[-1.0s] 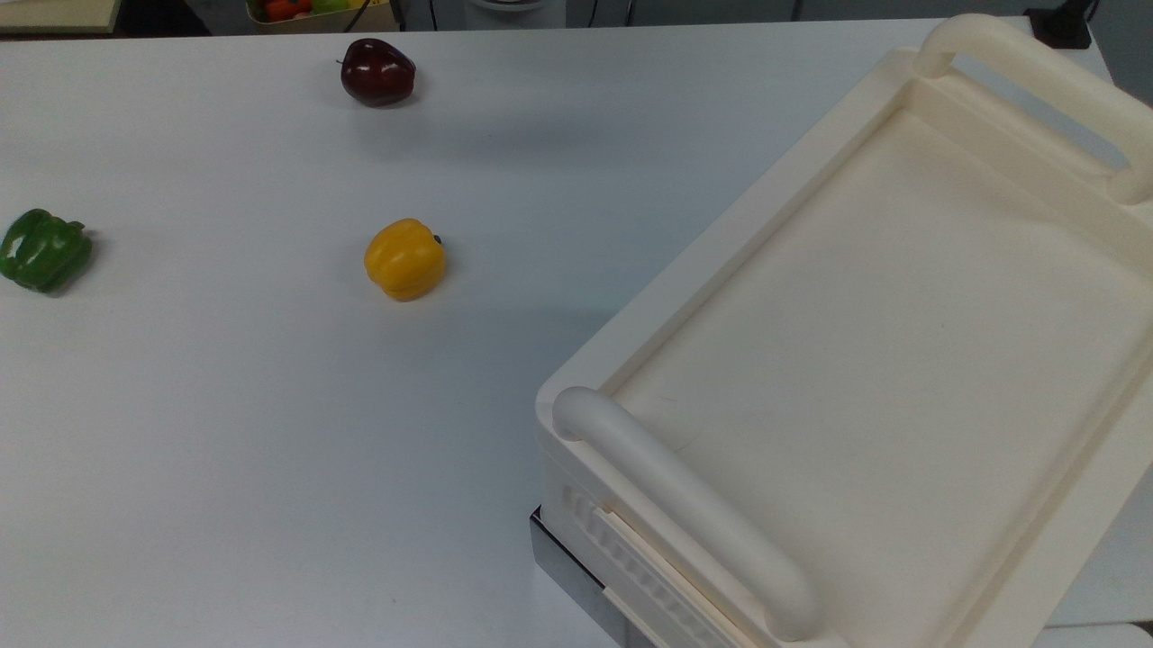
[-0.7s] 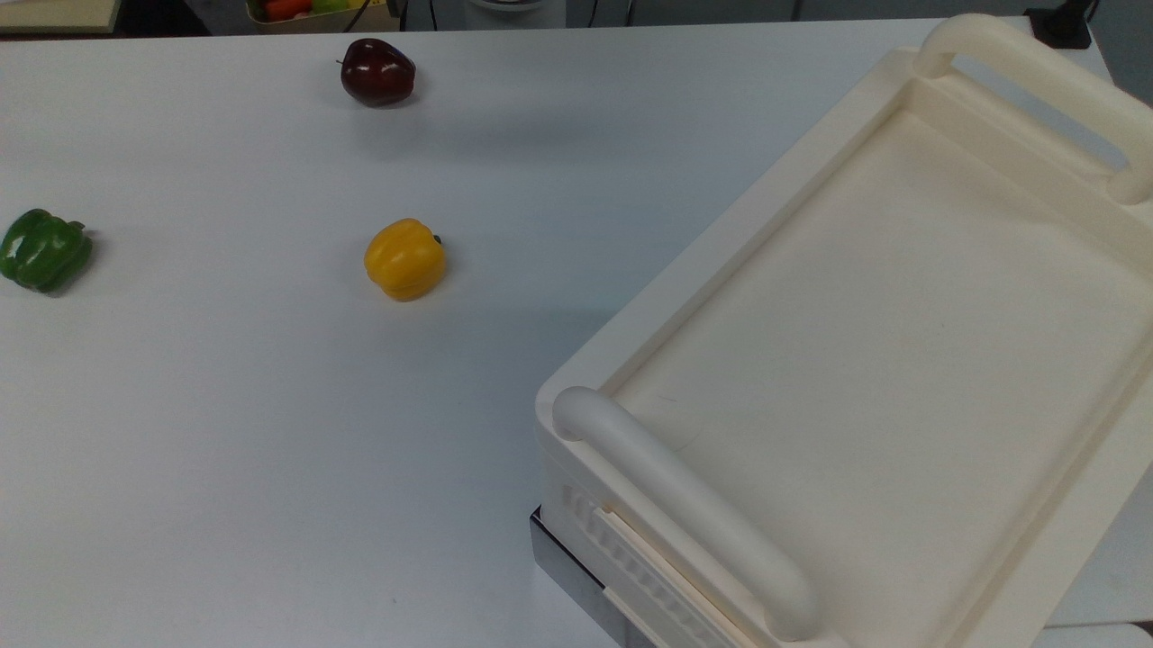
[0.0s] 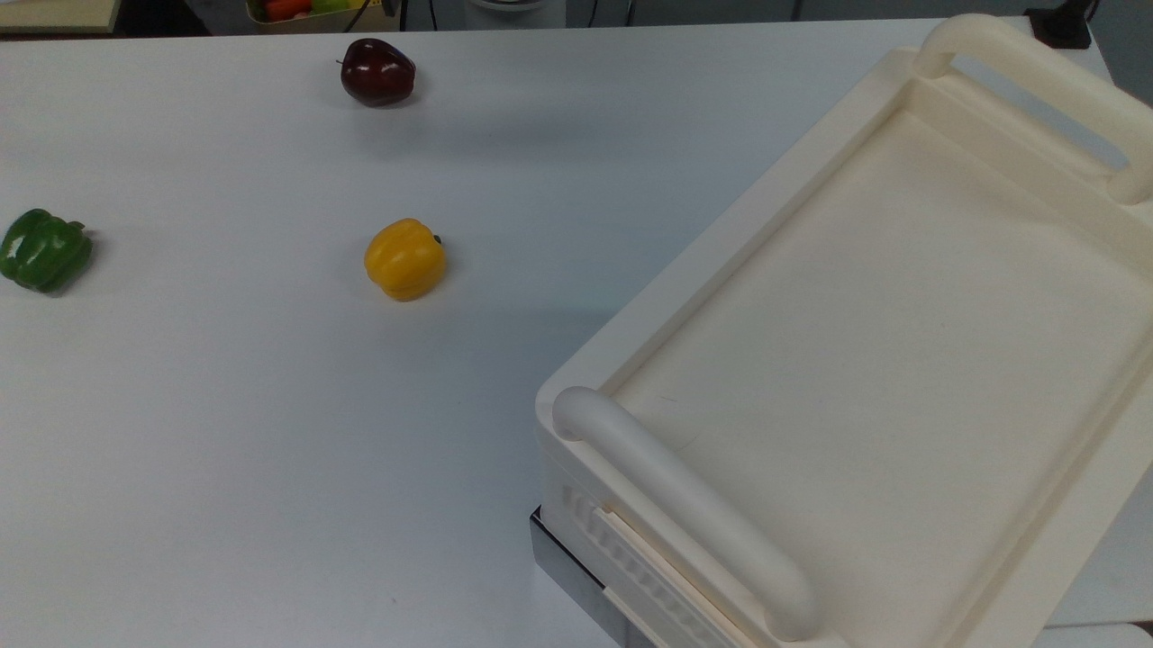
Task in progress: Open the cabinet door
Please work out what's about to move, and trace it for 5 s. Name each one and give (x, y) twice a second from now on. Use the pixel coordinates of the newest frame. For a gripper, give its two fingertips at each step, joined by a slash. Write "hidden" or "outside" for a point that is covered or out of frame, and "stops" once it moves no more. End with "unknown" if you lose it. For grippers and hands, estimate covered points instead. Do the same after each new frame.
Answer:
cream cabinet door with copper handle: hidden hidden hidden hidden hidden hidden hidden hidden hidden (653, 234) (577, 213)
gripper: (300, 34)/(394, 44) (299, 37)/(393, 40) (318, 46)/(405, 20) (394, 91)/(488, 44) (596, 119)/(689, 65) (675, 166)/(754, 123) (732, 185)/(795, 149) (793, 205)/(807, 197) (791, 201)/(805, 193) (669, 150)/(685, 142) (421, 101)/(508, 91)

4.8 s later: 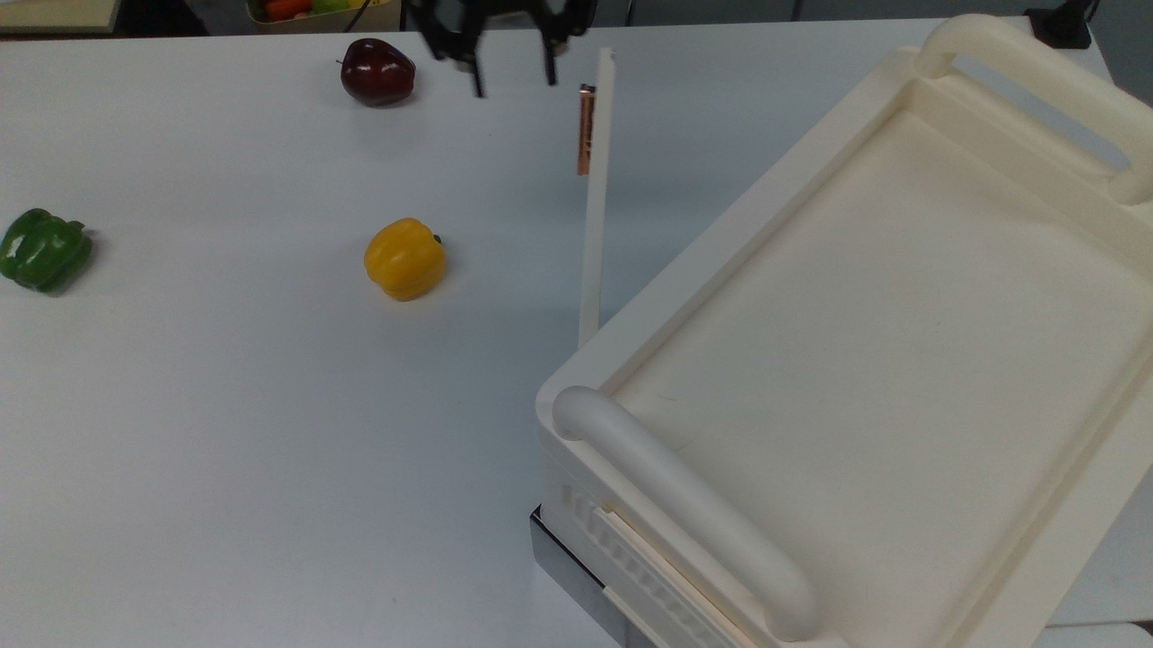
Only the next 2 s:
cream cabinet door with copper handle: (596, 211) (544, 218) (509, 226) (497, 231) (495, 232)
gripper: (498, 116)/(557, 102) (327, 61)/(429, 63) (306, 9)/(405, 15) (300, 25)/(395, 34) (279, 20)/(374, 30)

